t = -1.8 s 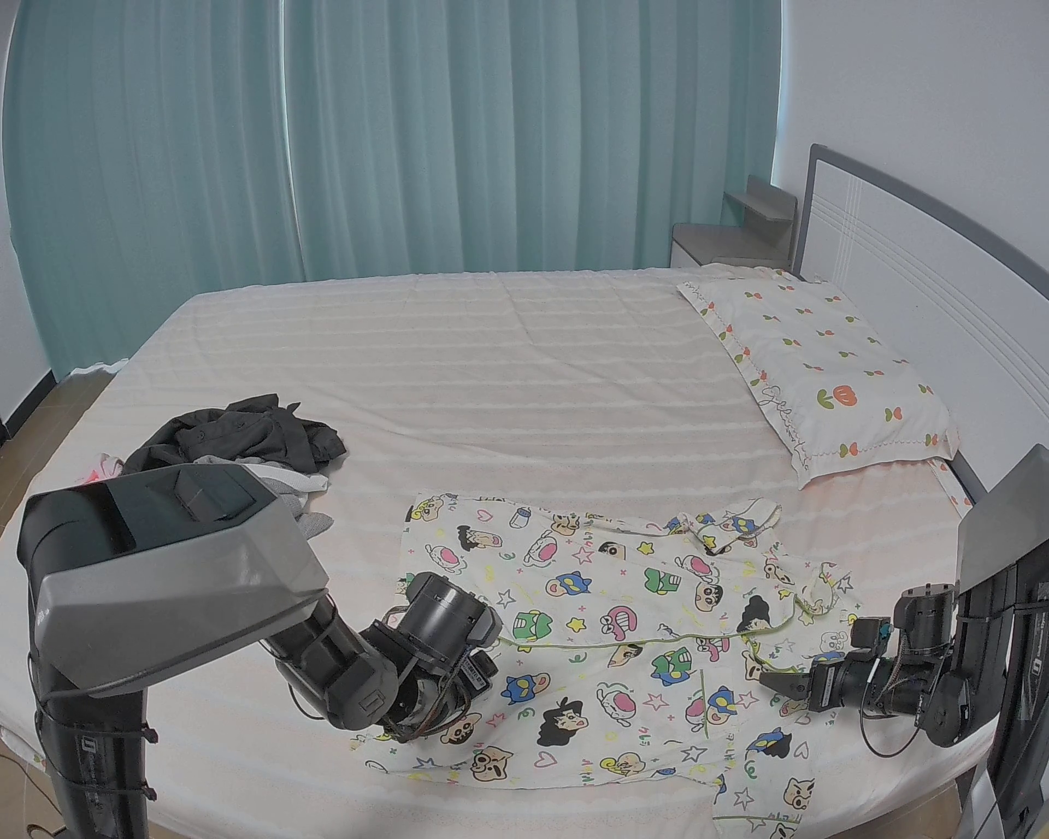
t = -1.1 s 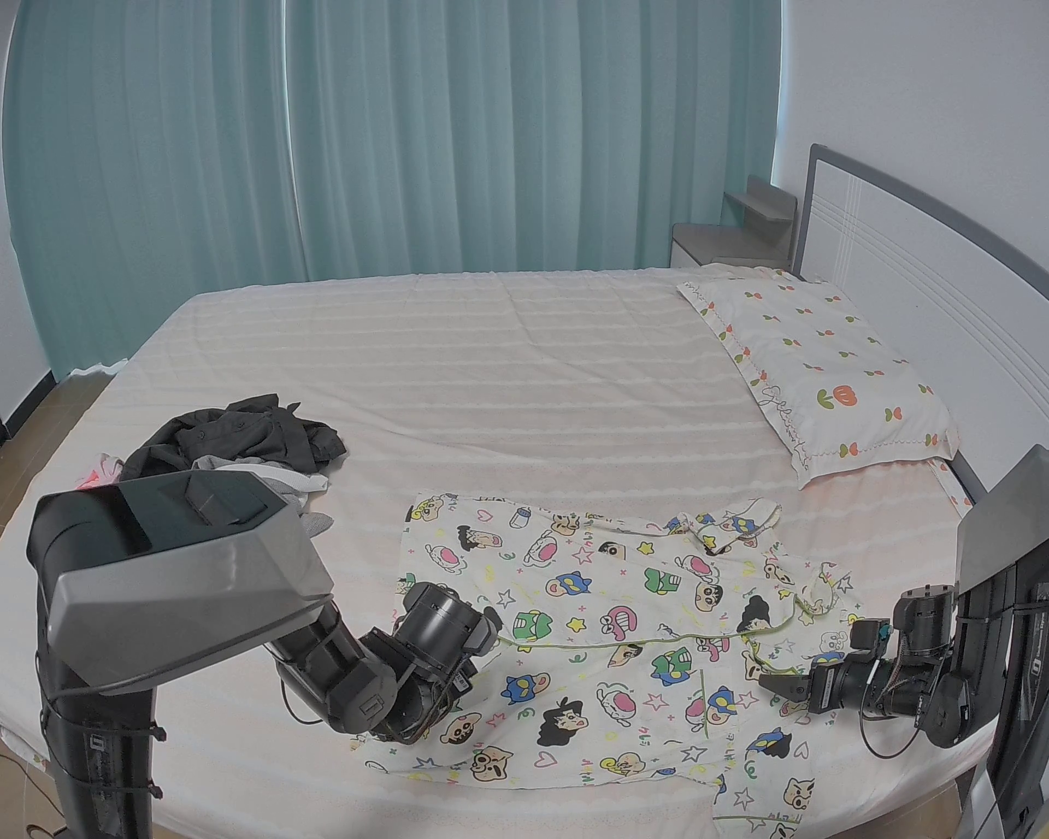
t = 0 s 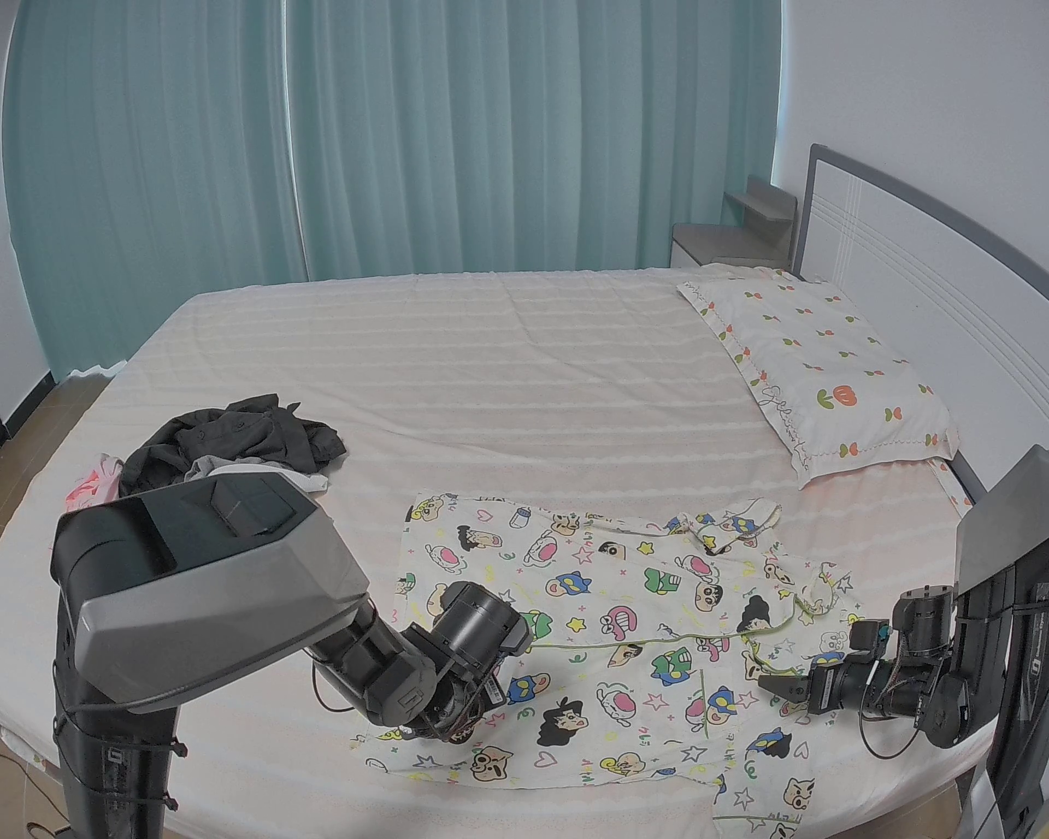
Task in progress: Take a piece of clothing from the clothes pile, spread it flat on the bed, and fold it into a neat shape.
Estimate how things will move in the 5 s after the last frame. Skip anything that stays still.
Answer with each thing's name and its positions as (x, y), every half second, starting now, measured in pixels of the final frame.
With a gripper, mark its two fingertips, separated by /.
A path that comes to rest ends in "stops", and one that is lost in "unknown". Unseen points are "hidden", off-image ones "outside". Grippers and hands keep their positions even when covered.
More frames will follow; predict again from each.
robot's left gripper: (444, 706)/(470, 696) (453, 708)/(457, 706) (461, 733)/(464, 732) (479, 752)/(483, 751) (481, 779)/(485, 778) (484, 803)/(489, 803) (500, 762)/(504, 761) (476, 737)/(508, 729) (424, 734)/(505, 706) (408, 706)/(478, 663) (404, 723)/(476, 685)

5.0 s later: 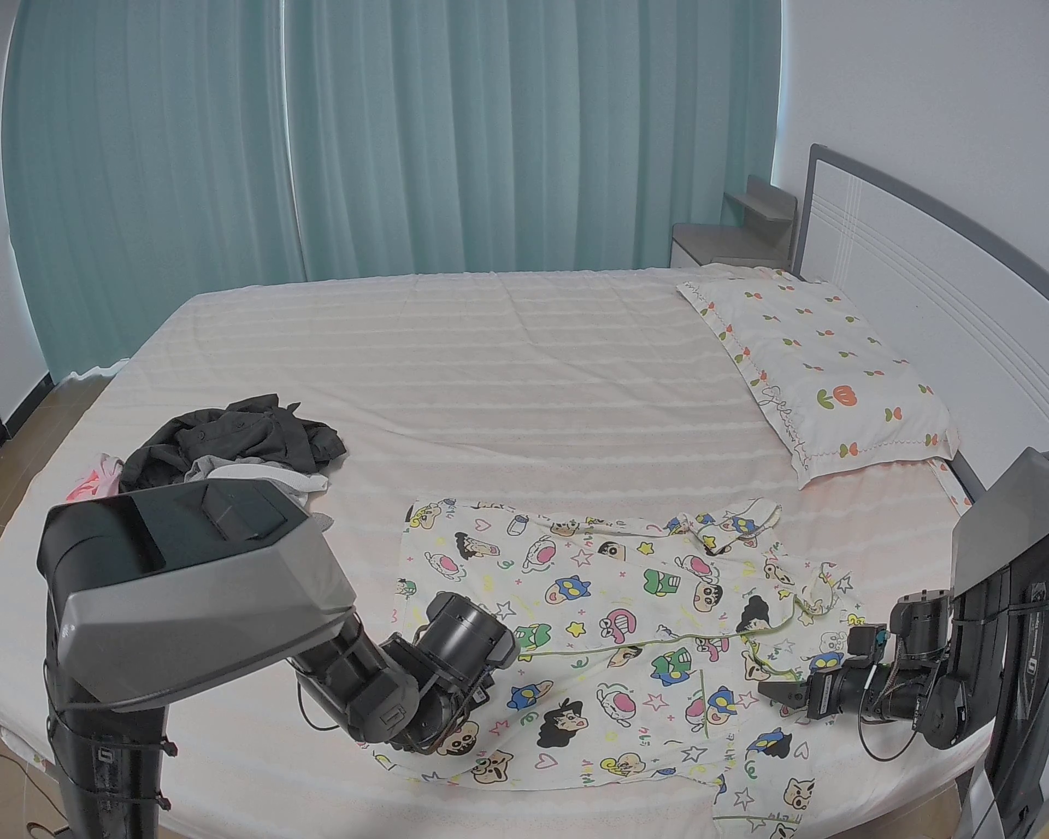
robot's left gripper: (404, 723)/(476, 685) (423, 740)/(500, 707) (441, 748)/(522, 718) (458, 740)/(511, 722) (473, 723)/(476, 722) (442, 692)/(446, 691) (413, 652)/(417, 652) (370, 641)/(446, 626) (375, 665)/(453, 646) (366, 678)/(437, 648) (385, 683)/(449, 640)
robot's right gripper: (762, 685)/(813, 673) (762, 685)/(813, 673) (762, 685)/(813, 673) (762, 686)/(813, 674) (762, 686)/(813, 674) (762, 687)/(813, 675) (761, 693)/(812, 678) (760, 698)/(811, 683) (759, 699)/(811, 684) stops

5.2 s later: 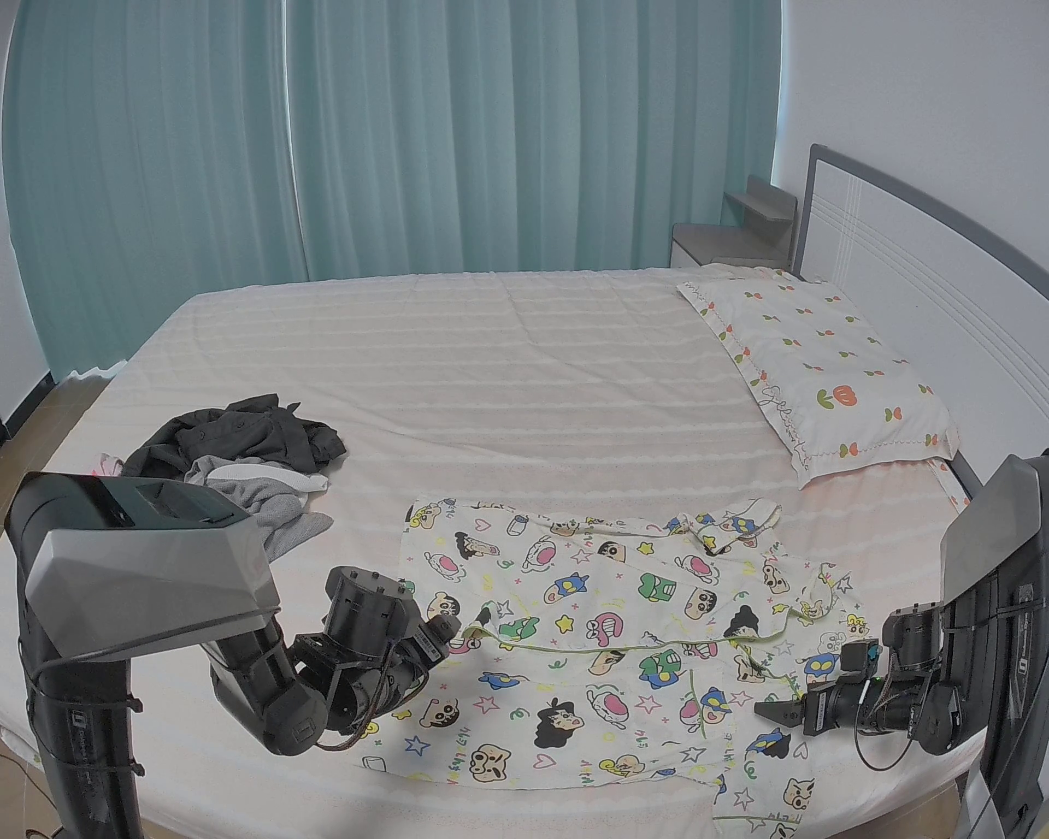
cartoon-print pajama shirt: (613, 649) (613, 649) (613, 649) (613, 643) (612, 614) (610, 584) stops
robot's left gripper: (394, 661)/(453, 615) (369, 613)/(426, 570) (348, 595)/(410, 560) (362, 669)/(422, 632) (360, 687)/(421, 650) (371, 702)/(431, 668) (373, 674)/(437, 646) (387, 673)/(390, 672) (378, 661)/(381, 659) stops
robot's right gripper: (758, 706)/(810, 690) (758, 706)/(810, 690) (758, 707)/(810, 691) (761, 705)/(812, 689) (762, 707)/(813, 691) (759, 711)/(810, 695) (758, 713)/(809, 696) (757, 712)/(808, 695) (743, 734)/(794, 714) (731, 757)/(785, 734) (736, 750)/(790, 735)

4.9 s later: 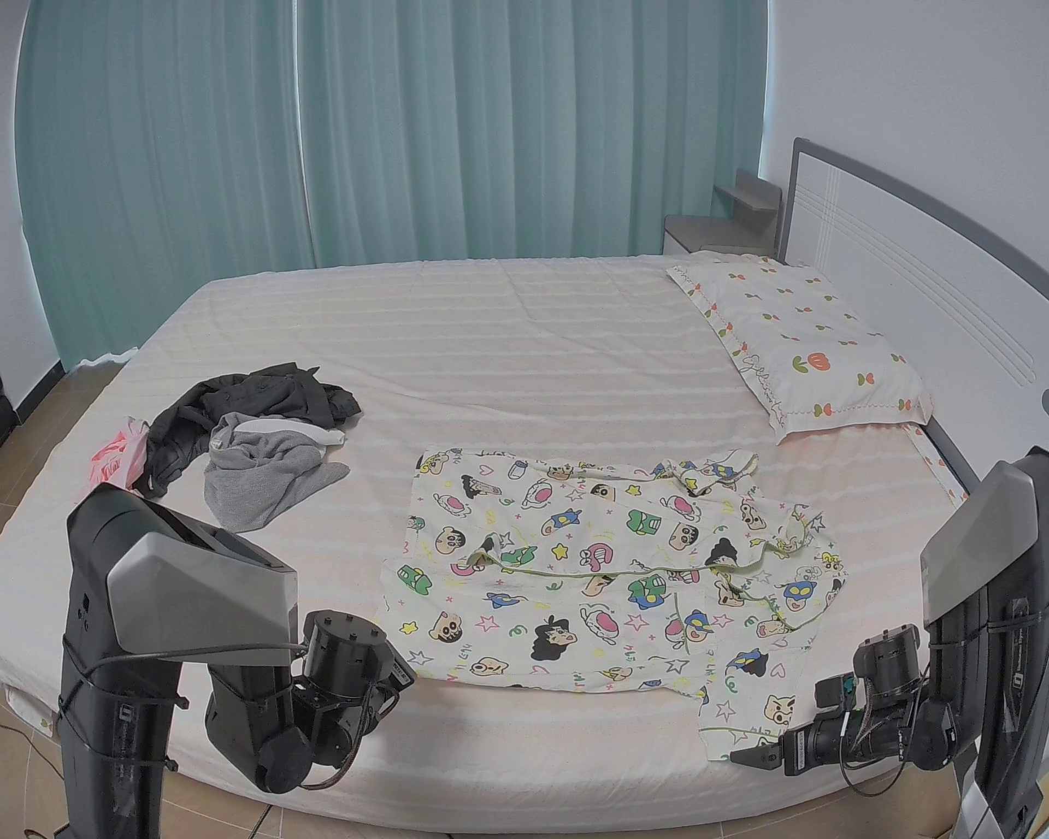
robot's left gripper: (379, 658)/(382, 657) (379, 657)/(382, 655) (379, 655)/(382, 653) (383, 662)/(386, 661) (379, 674)/(382, 673) (375, 685)/(378, 684) (373, 691)/(376, 690) (374, 687)/(377, 686) (373, 686)/(377, 685) (344, 676)/(399, 659) (342, 678)/(407, 671)
robot's right gripper: (735, 754)/(789, 737) (760, 742)/(766, 740) (775, 734)/(778, 733) (807, 700)/(809, 699) (819, 699)/(821, 698) (805, 728)/(808, 727) (763, 760)/(821, 733) (757, 747)/(801, 729) (786, 746)/(789, 745) (798, 737)/(801, 736) (800, 742)/(803, 740)

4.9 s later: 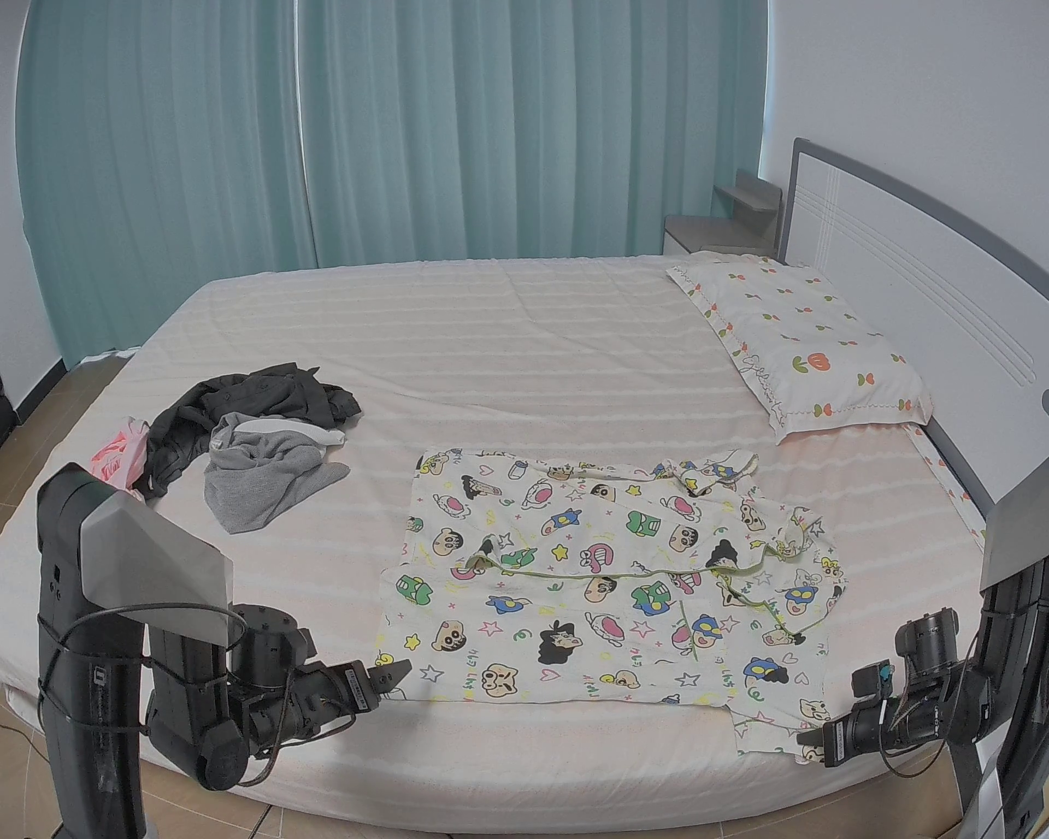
cartoon-print pajama shirt: (613, 585) (613, 587) (614, 588) (613, 593) (605, 618) (601, 642) (601, 646) (604, 632) (605, 620) (601, 611) (600, 606)
robot's left gripper: (341, 678)/(405, 667) (373, 688)/(440, 687) (401, 672)/(405, 672) (386, 695)/(390, 695) (363, 738)/(368, 738) (347, 779)/(351, 780) (365, 748)/(370, 749) (370, 699)/(374, 699) (370, 669)/(374, 669) (382, 645)/(386, 645) (389, 639)/(393, 638)
robot's right gripper: (801, 740)/(803, 739) (800, 745)/(802, 744) (800, 752)/(803, 751) (804, 761)/(807, 759) (812, 779)/(814, 777) (818, 797)/(821, 795) (823, 793)/(825, 790) (833, 738)/(835, 736) (826, 678)/(829, 676) (808, 639)/(811, 638) (797, 607)/(800, 607)

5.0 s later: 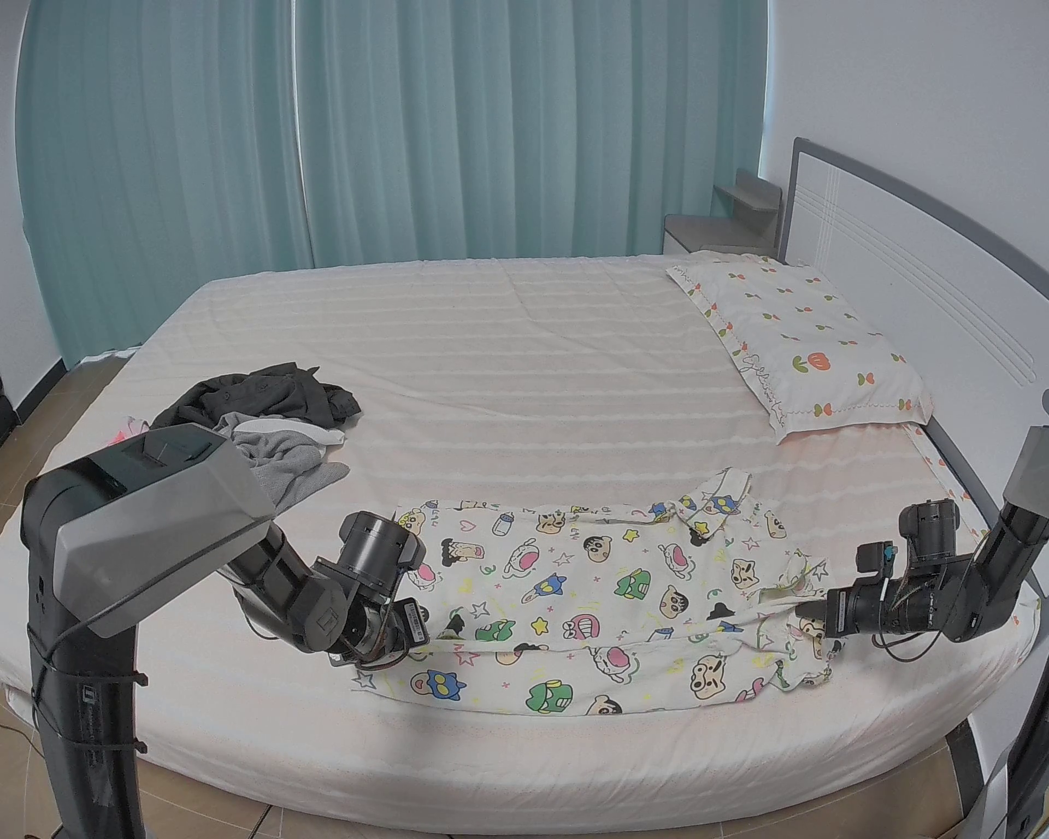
robot's left gripper: (389, 639)/(393, 638) (355, 644)/(422, 621) (329, 626)/(392, 587) (335, 630)/(398, 600) (370, 631)/(433, 621) (364, 631)/(426, 621) (378, 639)/(381, 638) (357, 631)/(359, 630) (339, 631)/(378, 624) (325, 661)/(374, 617) (330, 650)/(367, 595)
robot's right gripper: (797, 607)/(800, 607) (774, 589)/(814, 594) (802, 550)/(844, 576) (794, 595)/(828, 625) (785, 627)/(820, 654) (780, 638)/(816, 663) (779, 639)/(816, 664) (780, 638)/(816, 664) (781, 635)/(817, 660) (777, 599)/(808, 640) (752, 601)/(792, 640)

